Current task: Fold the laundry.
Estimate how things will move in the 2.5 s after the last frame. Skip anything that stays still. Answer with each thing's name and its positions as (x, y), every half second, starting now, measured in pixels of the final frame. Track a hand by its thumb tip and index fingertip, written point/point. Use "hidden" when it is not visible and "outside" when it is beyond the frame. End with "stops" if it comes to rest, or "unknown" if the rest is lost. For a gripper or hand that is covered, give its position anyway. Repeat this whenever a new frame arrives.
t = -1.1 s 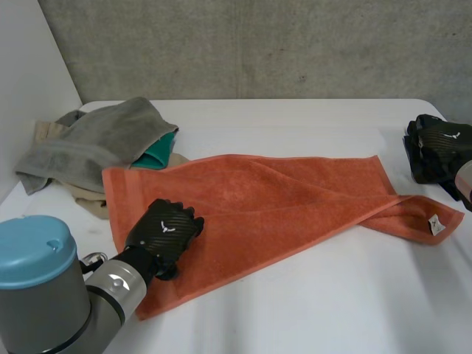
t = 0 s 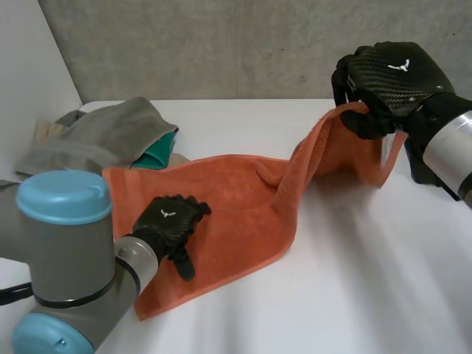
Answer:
orange towel: (247, 206) (241, 209) (235, 212) (247, 192) (232, 173) (235, 116)
left black-gloved robot hand: (189, 277)/(209, 211) (183, 274)/(201, 218) (178, 271)/(192, 224) (118, 188)/(127, 162) (100, 122)/(106, 100) (96, 90)/(99, 68)
right black-gloved robot hand: (344, 117)/(341, 103) (341, 142)/(336, 130) (339, 168)/(332, 156) (386, 160)/(377, 150) (376, 162)/(367, 148) (391, 120)/(386, 103)

